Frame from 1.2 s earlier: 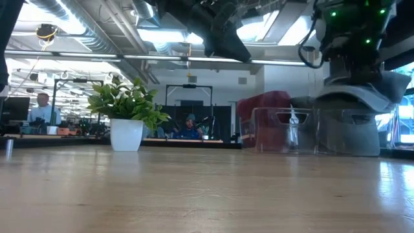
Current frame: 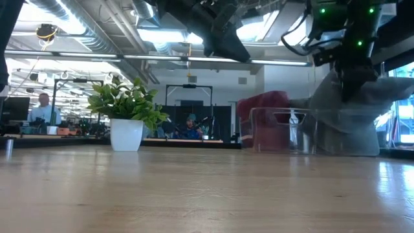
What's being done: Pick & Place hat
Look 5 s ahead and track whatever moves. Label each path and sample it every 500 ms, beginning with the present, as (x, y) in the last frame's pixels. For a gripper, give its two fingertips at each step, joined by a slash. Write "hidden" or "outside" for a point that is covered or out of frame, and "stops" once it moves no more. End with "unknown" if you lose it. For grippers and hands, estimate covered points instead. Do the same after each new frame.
robot's left gripper: (245, 60)/(248, 58) (245, 61)/(247, 59) (245, 61)/(247, 59) (245, 61)/(247, 59) (245, 61)/(247, 59) (245, 61)/(247, 59) (251, 74)/(254, 72) (239, 59)/(242, 56) (197, 23)/(199, 19) (138, 25)/(138, 20) (123, 42)/(124, 37)
robot's right gripper: (345, 101)/(344, 98) (327, 87)/(328, 85) (328, 93)/(330, 92) (315, 66)/(320, 68) (323, 76)/(327, 77) (328, 106)/(332, 105) (337, 116)/(341, 115) (322, 69)/(326, 70) (315, 28)/(317, 34) (324, 26)/(321, 34) (335, 32)/(330, 42)

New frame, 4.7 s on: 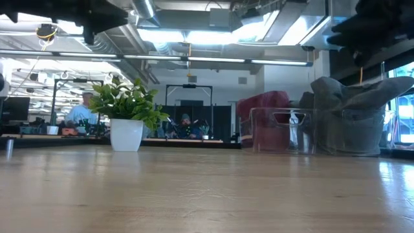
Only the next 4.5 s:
robot's left gripper: (129, 23)/(130, 18) (120, 46)/(121, 41) (114, 61)/(116, 57) (115, 70)/(116, 66) stops
robot's right gripper: (330, 29)/(326, 38) (339, 29)/(334, 38) (339, 27)/(333, 36) (337, 27)/(331, 36) (336, 46)/(330, 54) stops

